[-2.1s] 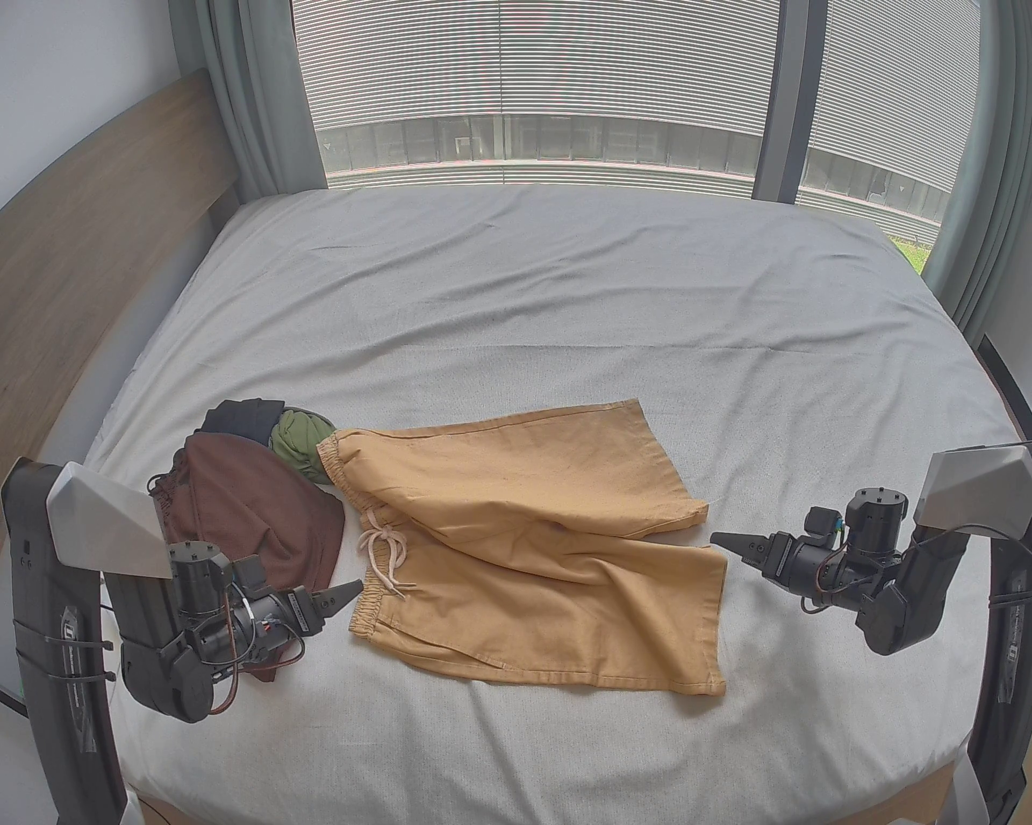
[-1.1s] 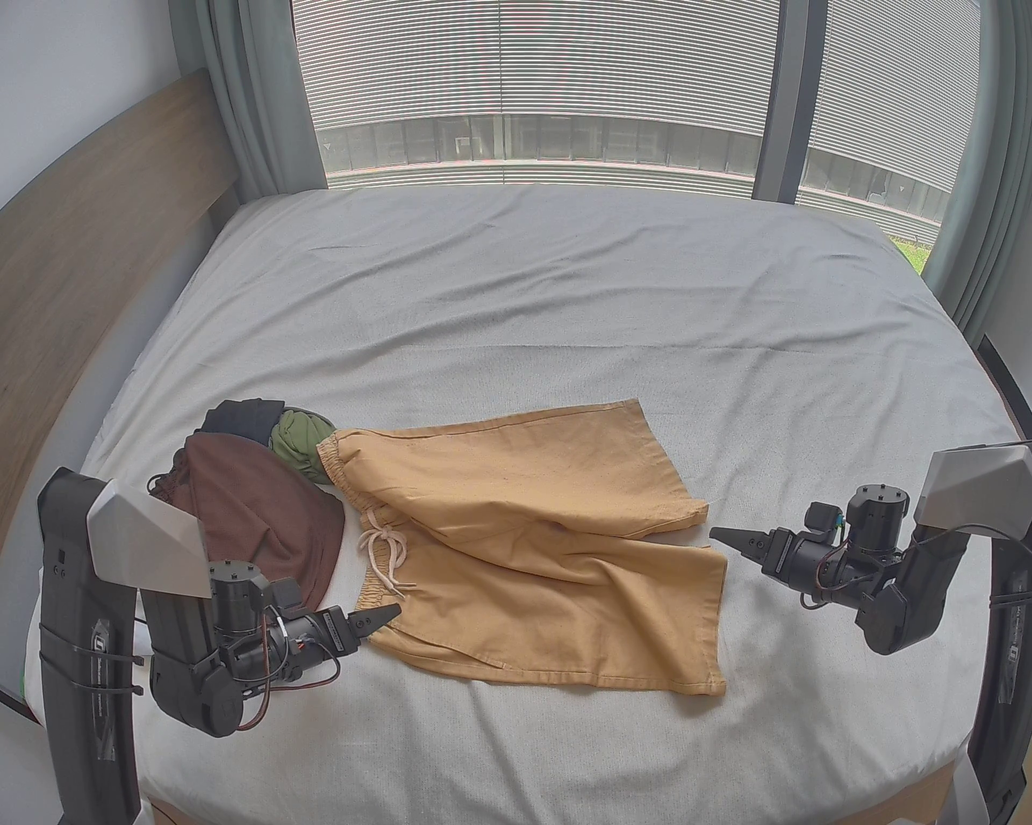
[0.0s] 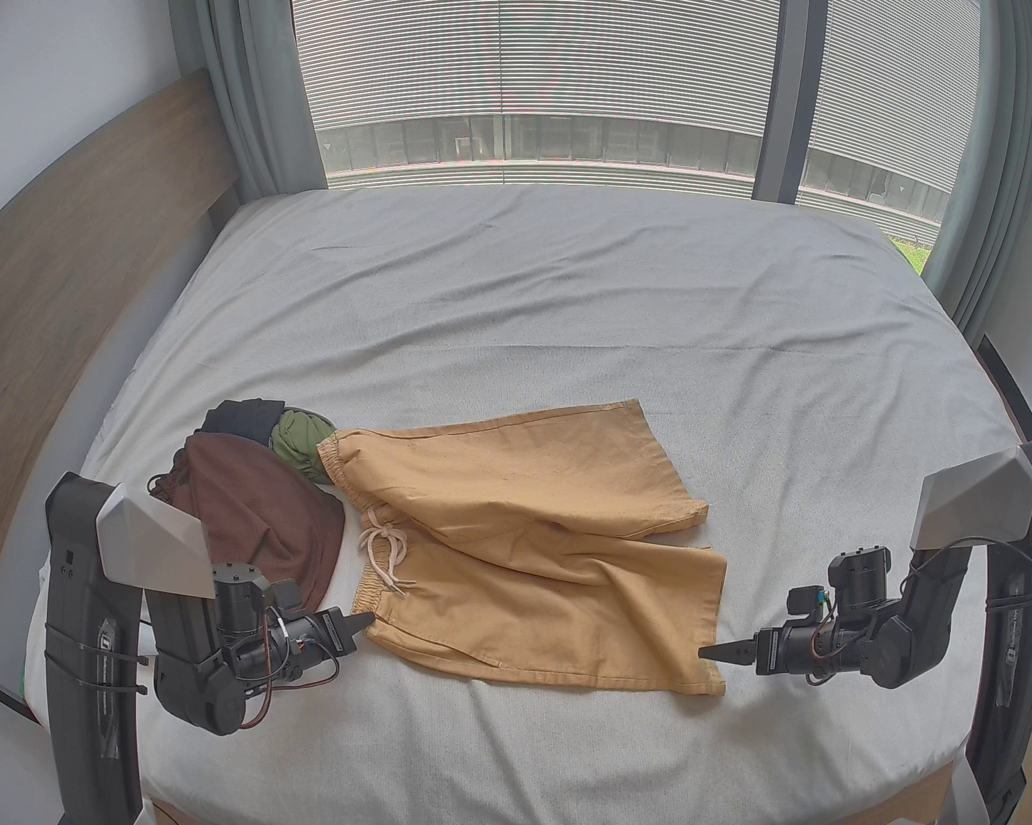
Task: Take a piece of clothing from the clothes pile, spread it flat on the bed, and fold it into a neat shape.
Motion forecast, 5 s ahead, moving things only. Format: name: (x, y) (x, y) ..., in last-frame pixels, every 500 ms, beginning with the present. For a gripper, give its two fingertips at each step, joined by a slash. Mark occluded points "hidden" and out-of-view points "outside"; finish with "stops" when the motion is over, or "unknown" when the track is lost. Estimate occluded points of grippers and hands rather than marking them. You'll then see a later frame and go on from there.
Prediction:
tan drawstring shorts: (534, 551) (534, 551) (534, 551) (533, 552) (532, 553) (530, 559) (527, 567) (529, 579) stops
robot's left gripper: (366, 614)/(370, 613) (365, 614)/(369, 613) (365, 612)/(368, 611) (365, 614)/(369, 613) (366, 614)/(370, 613) (366, 615)/(369, 614) (349, 651)/(353, 650) (342, 679)/(346, 678) (340, 680)/(344, 680) (312, 673)/(362, 666) (304, 644)/(354, 637)
robot's right gripper: (702, 652)/(743, 649) (682, 670)/(724, 678) (673, 666)/(715, 686) (677, 650)/(719, 673) (699, 670)/(702, 672) (714, 665)/(716, 666) (736, 668)/(738, 669) (747, 684)/(749, 685) (747, 691)/(750, 691) (732, 672)/(779, 683) (726, 570)/(770, 588)

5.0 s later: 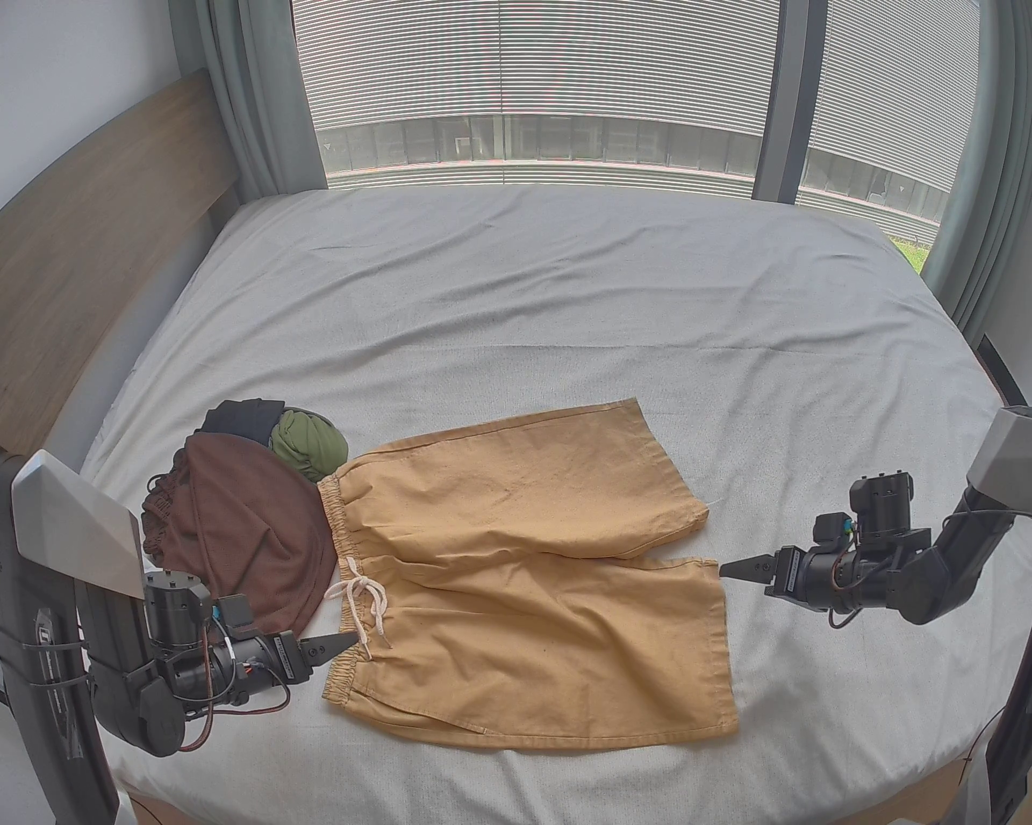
robot's left gripper: (305, 643)/(354, 636) (313, 646)/(363, 640) (318, 651)/(368, 646) (321, 657)/(371, 652) (321, 661)/(372, 656) (321, 662)/(372, 658) (321, 663)/(371, 659) (320, 664)/(371, 659) (322, 673)/(371, 663) (327, 687)/(377, 677) (342, 686)/(361, 682)
robot's right gripper: (724, 569)/(768, 586) (697, 549)/(740, 564) (684, 555)/(720, 565) (702, 547)/(705, 547) (707, 532)/(709, 533) (706, 520)/(708, 521) (711, 527)/(714, 528) (696, 516)/(734, 529) (722, 554)/(763, 561) (731, 547)/(772, 553) (731, 556)/(772, 563)

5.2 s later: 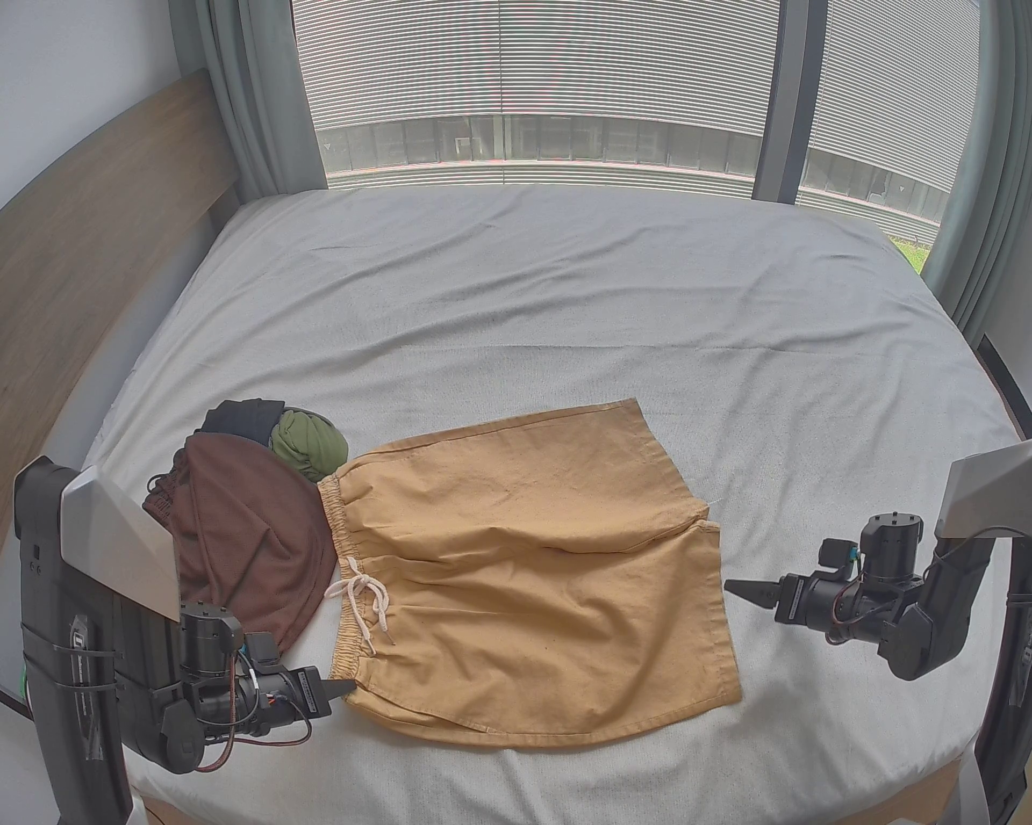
tan drawstring shorts: (529, 580) (529, 580) (529, 580) (529, 580) (529, 580) (530, 584) (530, 581) (530, 574) (529, 567) (528, 551) (527, 531)
robot's left gripper: (349, 685)/(353, 684) (349, 686)/(353, 685) (350, 685)/(353, 685) (350, 686)/(354, 685) (350, 687)/(354, 686) (349, 697)/(353, 697) (341, 707)/(345, 707) (342, 690)/(346, 690) (350, 661)/(354, 661) (349, 635)/(353, 634) (345, 606)/(349, 605)
robot's right gripper: (729, 578)/(771, 584) (713, 652)/(759, 651) (697, 680)/(744, 679) (694, 684)/(730, 684) (713, 682)/(716, 682) (720, 688)/(723, 688) (746, 688)/(749, 688) (743, 674)/(746, 674) (745, 636)/(747, 636) (744, 580)/(746, 580) (744, 528)/(746, 528)

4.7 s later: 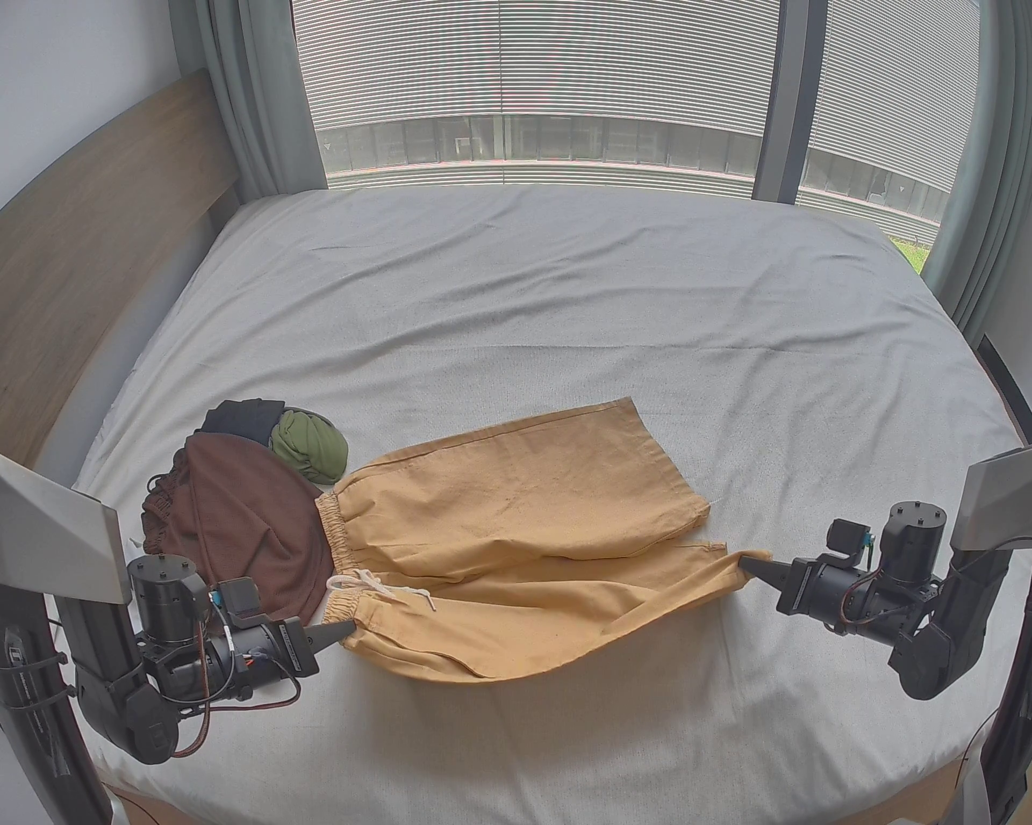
tan drawstring shorts: (527, 543) (527, 524) (530, 514) (531, 507) (531, 500) (531, 494) (532, 489) (530, 489) (526, 491) (521, 493) (518, 496)
robot's left gripper: (348, 625)/(352, 624) (344, 595)/(347, 594) (338, 572)/(342, 570) (338, 570)/(341, 568) (333, 554)/(337, 551) (329, 542)/(332, 539) (321, 529)/(324, 526) (320, 524)/(323, 521) (322, 515)/(325, 512) (315, 510)/(318, 507) (315, 510)/(317, 507)
robot's right gripper: (744, 558)/(746, 558) (742, 518)/(745, 518) (736, 483)/(738, 483) (723, 435)/(726, 436) (716, 406)/(719, 407) (706, 378)/(708, 379) (706, 366)/(708, 367) (694, 369)/(697, 370) (678, 374)/(681, 374) (668, 380)/(671, 381) (663, 383)/(665, 384)

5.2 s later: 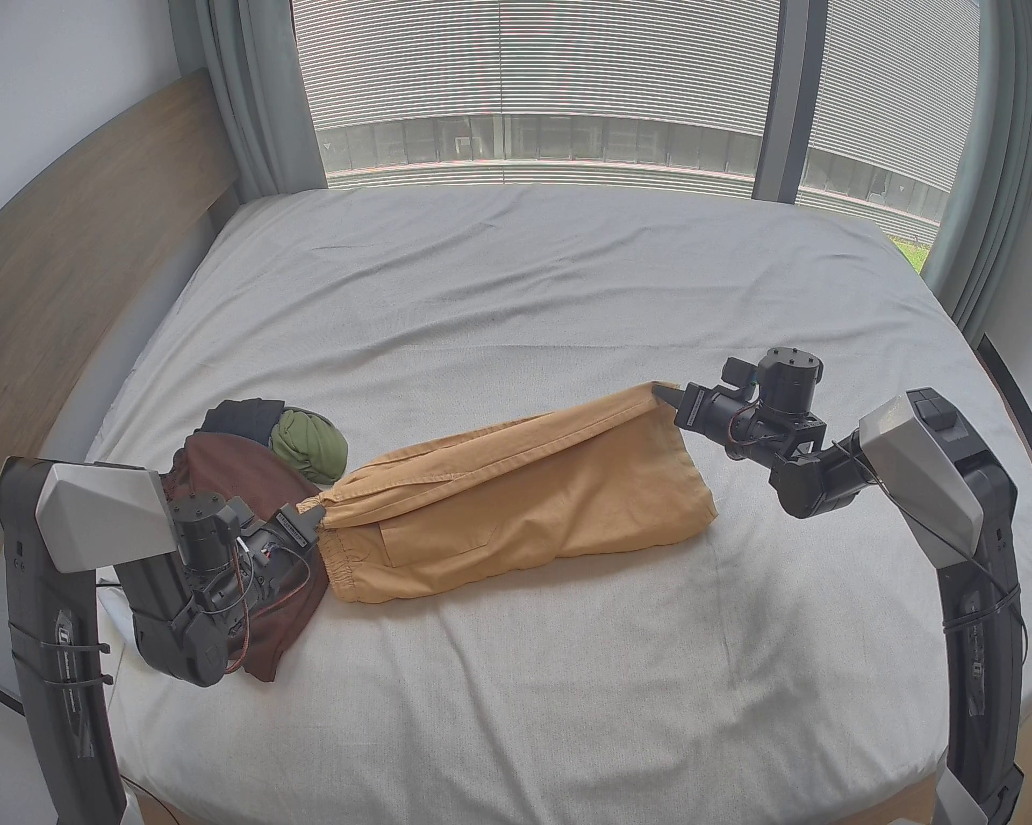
robot's left gripper: (314, 511)/(317, 508) (304, 517)/(331, 489) (290, 510)/(327, 470) (297, 500)/(336, 460) (303, 503)/(347, 469) (311, 517)/(359, 489) (316, 529)/(364, 502) stops
robot's right gripper: (661, 385)/(663, 386) (644, 377)/(679, 387) (647, 399)/(689, 411) (660, 422)/(699, 433) (662, 455)/(700, 464) (659, 485)/(698, 497) (662, 517)/(701, 531) (659, 519)/(698, 533) (628, 509)/(670, 522) (607, 499)/(651, 512) (623, 515)/(629, 517)

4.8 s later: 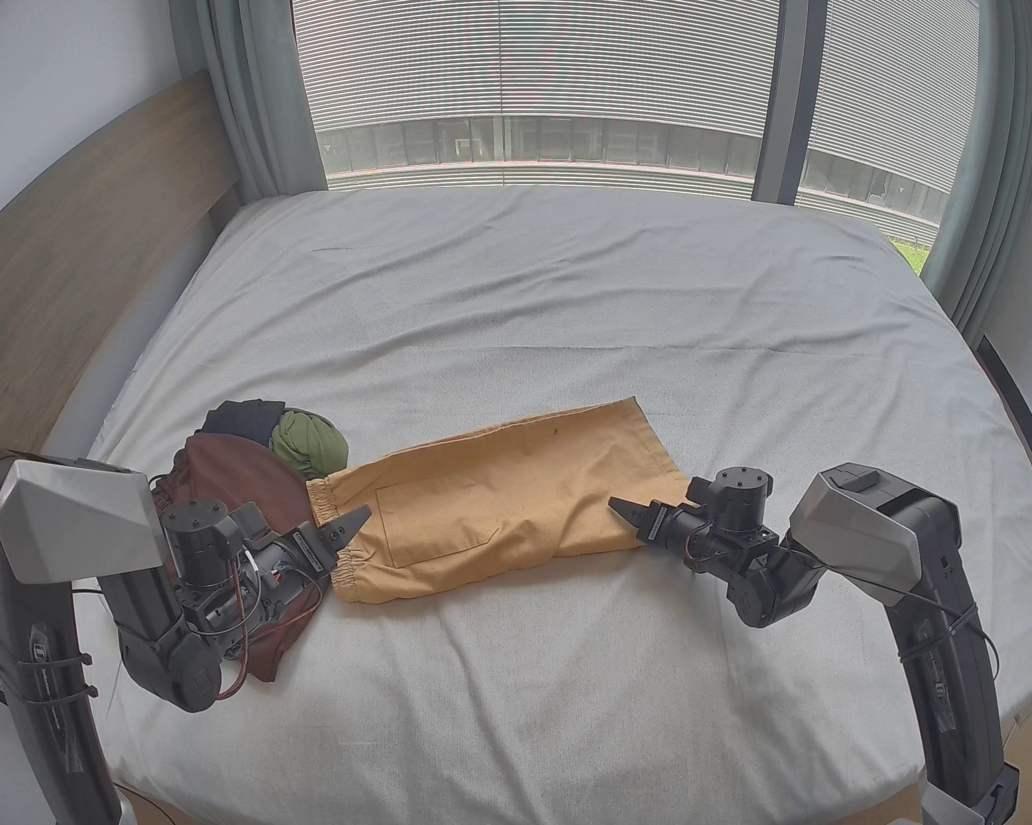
tan drawstring shorts: (516, 501) (518, 506) (529, 525) (563, 551) (591, 576) (603, 589) stops
robot's left gripper: (317, 536)/(366, 509) (318, 538)/(367, 511) (319, 541)/(367, 514) (321, 542)/(370, 515) (327, 545)/(376, 518) (336, 555)/(387, 531) (343, 576)/(394, 552) (349, 583)/(397, 556) (353, 595)/(401, 568) (358, 586)/(406, 561) (378, 617)/(427, 595)
robot's right gripper: (610, 503)/(645, 513) (623, 524)/(627, 525) (644, 556)/(648, 557) (692, 587)/(696, 587) (728, 629)/(732, 629) (732, 645)/(737, 645) (713, 684)/(764, 681) (690, 706)/(739, 693) (665, 685)/(712, 660) (672, 627)/(717, 605) (684, 622)/(728, 603)

